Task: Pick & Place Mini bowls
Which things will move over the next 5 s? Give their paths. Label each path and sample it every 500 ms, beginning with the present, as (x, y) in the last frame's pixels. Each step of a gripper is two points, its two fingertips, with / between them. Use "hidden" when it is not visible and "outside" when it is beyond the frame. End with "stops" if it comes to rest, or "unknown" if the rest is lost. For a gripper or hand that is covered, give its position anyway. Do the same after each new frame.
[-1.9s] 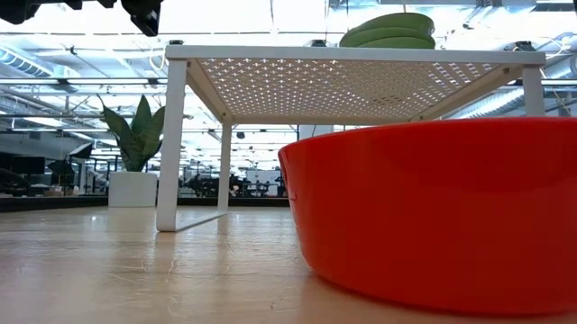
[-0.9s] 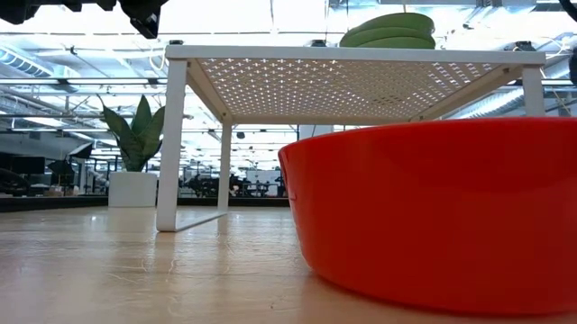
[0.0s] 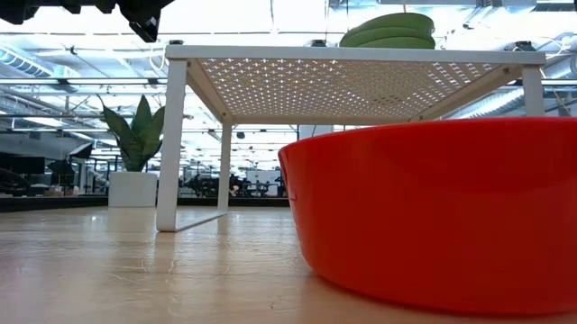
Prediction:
red mini bowl: hidden hidden hidden hidden (318, 0) (309, 0) (298, 3) (262, 1) (249, 0) (255, 4) (271, 35)
robot's left gripper: outside outside outside outside outside outside outside outside (250, 1)/(250, 1) (260, 19)/(260, 19) (263, 73)/(263, 73)
robot's right gripper: outside outside outside outside outside outside (318, 10)/(320, 11) (343, 31)/(358, 27) (380, 49)/(394, 45) (391, 7)/(402, 9) outside

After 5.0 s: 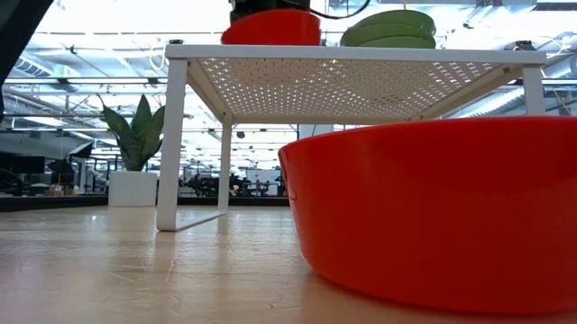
robot's left gripper: (263, 73)/(263, 73) (255, 84)/(256, 81) (235, 51)/(239, 34) outside (28, 39)/(5, 19) outside outside outside outside outside outside

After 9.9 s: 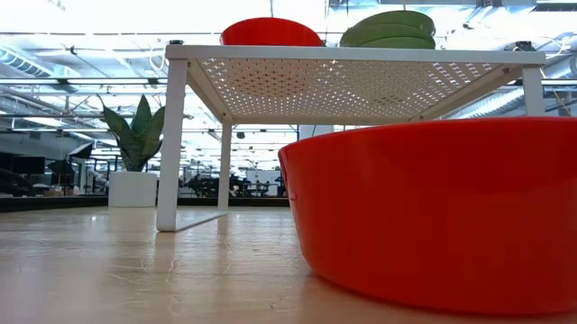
red mini bowl: (272, 43) (272, 43) (272, 43) (272, 43) (272, 43) (273, 43) (282, 34) stops
red mini bowl: hidden hidden (254, 4) (266, 14) (269, 33) (271, 39) (279, 29) stops
robot's left gripper: outside outside (234, 20)/(235, 18) (248, 38)/(250, 35) (250, 54)/(252, 52) (249, 55)/(254, 48) (249, 37)/(253, 27) (247, 7)/outside outside (280, 25)/(280, 25) outside

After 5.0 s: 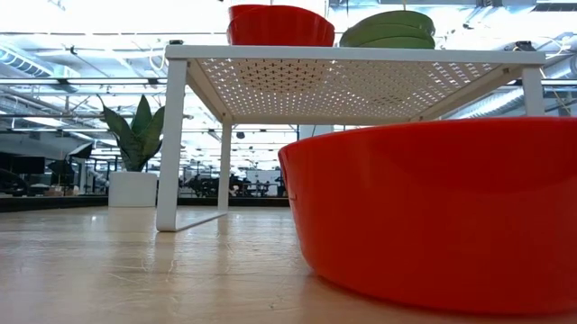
robot's left gripper: outside (272, 26)/(272, 26) (274, 15)/(274, 15) (279, 36)/(280, 35) outside (336, 9)/(336, 9) (324, 5)/(324, 5) outside outside outside outside
robot's right gripper: outside outside outside outside outside outside outside outside outside outside/(449, 26) (485, 133)/(468, 157)

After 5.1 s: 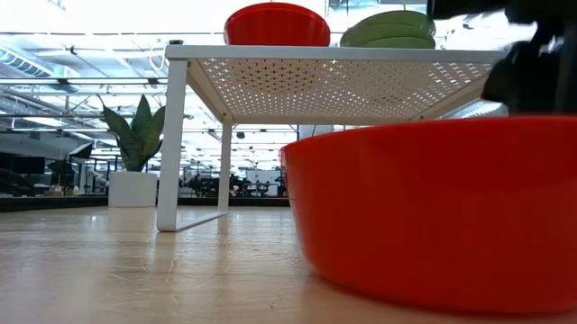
red mini bowl: (457, 212) (493, 115) (529, 19) hidden hidden hidden hidden hidden hidden hidden hidden
robot's right gripper: (499, 163)/(482, 183) (490, 208)/(487, 219) (497, 152)/(497, 152) outside outside outside outside outside outside outside outside

